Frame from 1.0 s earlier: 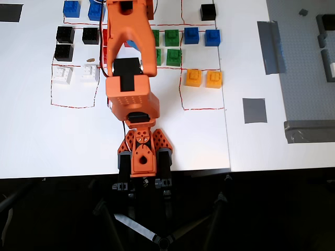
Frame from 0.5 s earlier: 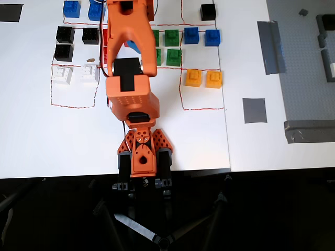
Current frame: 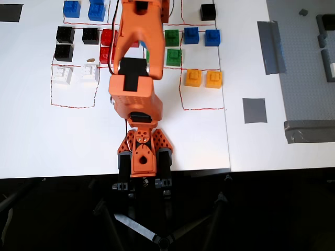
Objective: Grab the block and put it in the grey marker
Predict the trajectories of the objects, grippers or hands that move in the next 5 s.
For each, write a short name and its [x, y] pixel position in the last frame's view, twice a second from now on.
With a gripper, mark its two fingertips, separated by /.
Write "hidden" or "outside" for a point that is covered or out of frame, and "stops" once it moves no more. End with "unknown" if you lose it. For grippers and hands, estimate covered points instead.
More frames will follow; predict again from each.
orange block: [194, 77] [194, 77] [194, 77] [194, 77] [194, 77] [193, 77] [193, 77] [193, 76] hidden [205, 52] hidden
orange and blue gripper: [151, 55]/[132, 53] [186, 61]/[170, 54] [192, 68]/[177, 58] [192, 76]/[180, 64] [189, 83]/[180, 71] [190, 86]/[181, 73] [194, 84]/[184, 72] [197, 77]/[185, 67] [197, 61]/[184, 53] [209, 63]/[198, 49] [251, 84]/[243, 70]

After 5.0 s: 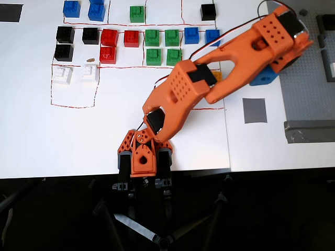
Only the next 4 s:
orange and blue gripper: [251, 84]/[243, 70] [269, 111]/[265, 96] [263, 121]/[259, 106] [258, 122]/[256, 106] [248, 113]/[247, 96] [232, 87]/[227, 72] [196, 56]/[183, 48] [157, 52]/[142, 48] [148, 52]/[132, 49]

